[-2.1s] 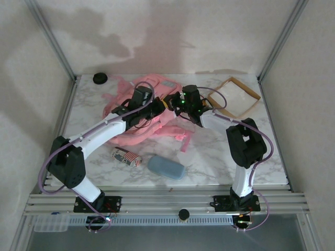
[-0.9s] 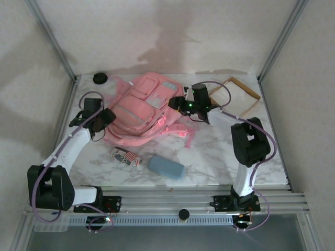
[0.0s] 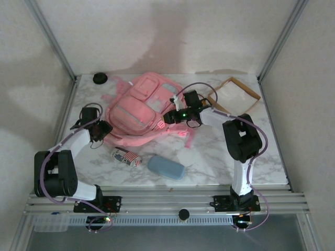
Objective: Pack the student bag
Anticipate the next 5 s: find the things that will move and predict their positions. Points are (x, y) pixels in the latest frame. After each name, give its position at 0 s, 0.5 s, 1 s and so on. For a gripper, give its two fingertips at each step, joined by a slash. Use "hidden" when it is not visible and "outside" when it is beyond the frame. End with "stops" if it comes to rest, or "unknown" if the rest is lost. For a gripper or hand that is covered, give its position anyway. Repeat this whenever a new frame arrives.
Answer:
pink backpack: (146, 109) (146, 109) (146, 109) (146, 109) (146, 109) (146, 109) (146, 107) (145, 105) (145, 102) stops
robot's left gripper: (104, 133)/(109, 129) (106, 133)/(108, 131) (107, 133)/(108, 131) (108, 132)/(109, 132) (111, 133)/(111, 133) (109, 131)/(110, 131) (107, 128)/(107, 127) (96, 111)/(103, 105) (133, 112)/(142, 105) (164, 120)/(173, 116) (163, 117)/(172, 114)
robot's right gripper: (163, 120)/(168, 118) (163, 124)/(166, 123) (164, 125)/(164, 125) (164, 119)/(164, 119) (166, 117)/(167, 116) (169, 119)/(173, 114) (166, 126)/(169, 120) (153, 127)/(156, 122) (168, 104)/(174, 104) (175, 97)/(181, 101) (174, 99)/(177, 102)

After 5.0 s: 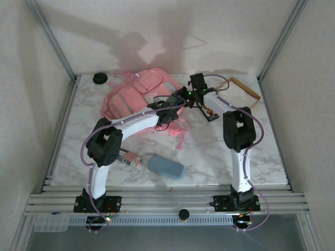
robot's left gripper: (163, 117)/(172, 114) (161, 116)/(170, 112) (160, 114)/(168, 111) (155, 116)/(163, 113) (152, 121)/(159, 118) (156, 116)/(161, 113) (157, 116)/(165, 113) (156, 117)/(160, 114) (158, 115)/(158, 115) (151, 113)/(151, 113) (153, 114)/(157, 113)
robot's right gripper: (174, 99)/(177, 102) (174, 97)/(174, 97) (175, 96)/(175, 96) (175, 95)/(175, 95) (175, 96)/(175, 96) (175, 94)/(175, 94) (176, 95)/(176, 95) (176, 96)/(176, 96) (176, 95)/(176, 95) (179, 94)/(179, 94) (180, 94)/(180, 94)

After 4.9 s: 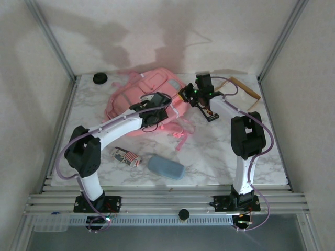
pink backpack: (148, 102) (150, 102) (151, 102) (152, 102) (152, 102) (152, 102) (152, 104) (155, 106) (152, 107) (153, 107) (154, 105)
robot's left gripper: (157, 115)/(159, 114) (111, 115)/(119, 109) (107, 125)/(115, 117) (110, 125)/(115, 120) (111, 125)/(114, 122) (112, 124)/(114, 123) (114, 128)/(115, 127) (121, 129)/(122, 128) (118, 131)/(118, 129) (122, 128)/(122, 127) (129, 130)/(130, 129)
robot's right gripper: (179, 94)/(179, 94) (184, 90)/(188, 95) (171, 110)/(176, 109) (166, 118)/(170, 114) (166, 121)/(168, 118) (167, 116)/(167, 116) (166, 120)/(166, 120) (163, 123)/(163, 123) (156, 134)/(156, 134) (143, 135)/(143, 135) (134, 122)/(134, 122)

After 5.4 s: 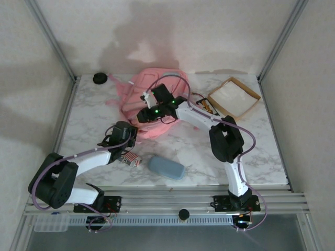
pink backpack: (154, 102) (155, 104) (155, 101) (155, 100) (158, 99) (158, 98) (158, 98) (159, 98) (159, 99) (157, 101) (157, 102)
black and orange flat pack: (208, 109) (208, 109) (208, 109) (209, 108) hidden hidden hidden hidden hidden (212, 102) (212, 102)
robot's left gripper: (136, 130)/(136, 129) (131, 129)/(136, 122) (133, 123)/(140, 121) (133, 118)/(140, 118) (138, 116)/(145, 117) (145, 118)/(151, 120) (149, 113)/(153, 114) (152, 114)/(152, 114) (142, 118)/(142, 118) (156, 120)/(156, 120) (148, 120)/(148, 120)
robot's right gripper: (138, 120)/(142, 119) (151, 114)/(159, 116) (155, 113)/(162, 118) (159, 110)/(159, 110) (162, 102)/(162, 102) (164, 100)/(164, 100) (165, 99)/(165, 99) (166, 98)/(166, 98) (170, 98)/(170, 98) (164, 103)/(169, 109) (159, 107)/(159, 107)

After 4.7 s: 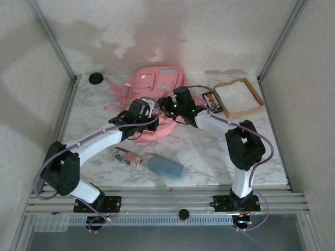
pink backpack: (155, 101) (158, 103) (161, 104) (163, 105) (163, 105) (165, 104) stops
robot's left gripper: (158, 120)/(158, 120) (134, 121)/(134, 121) (123, 116)/(123, 116) (115, 100)/(115, 100) (135, 112)/(144, 112) (152, 112)/(164, 117) (155, 108)/(166, 115) (160, 101)/(168, 106) (139, 106)/(153, 108) (128, 134)/(141, 129) (117, 144)/(129, 135)
robot's right gripper: (156, 105)/(159, 108) (164, 104)/(164, 105) (172, 104)/(172, 104) (180, 102)/(180, 102) (179, 100)/(180, 100) (179, 98)/(179, 98) (180, 97)/(180, 97) (180, 97)/(180, 98) (184, 101)/(191, 106) (163, 140)/(179, 136) (149, 167)/(162, 156)

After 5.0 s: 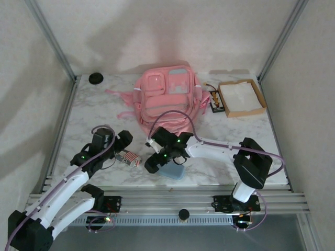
blue pencil case: (166, 167) (167, 172) (179, 157) (191, 141) (202, 127) (210, 122) (208, 121) (205, 120) (193, 113) (180, 111) (175, 113)
robot's left gripper: (117, 145)/(129, 135) (118, 151)/(130, 139) (120, 150)/(132, 138) (131, 117)/(144, 113) (159, 104)/(170, 112) (172, 109)/(179, 118) (179, 110)/(179, 110) (177, 104)/(177, 104) (173, 91)/(173, 91) (175, 90)/(175, 90) (176, 90)/(176, 90)
robot's right gripper: (149, 168)/(162, 156) (162, 180)/(174, 167) (165, 176)/(175, 166) (169, 156)/(180, 150) (198, 130)/(209, 132) (202, 124)/(212, 127) (201, 123)/(210, 127) (200, 124)/(209, 127) (187, 116)/(195, 119) (169, 110)/(183, 115) (175, 120)/(185, 124)

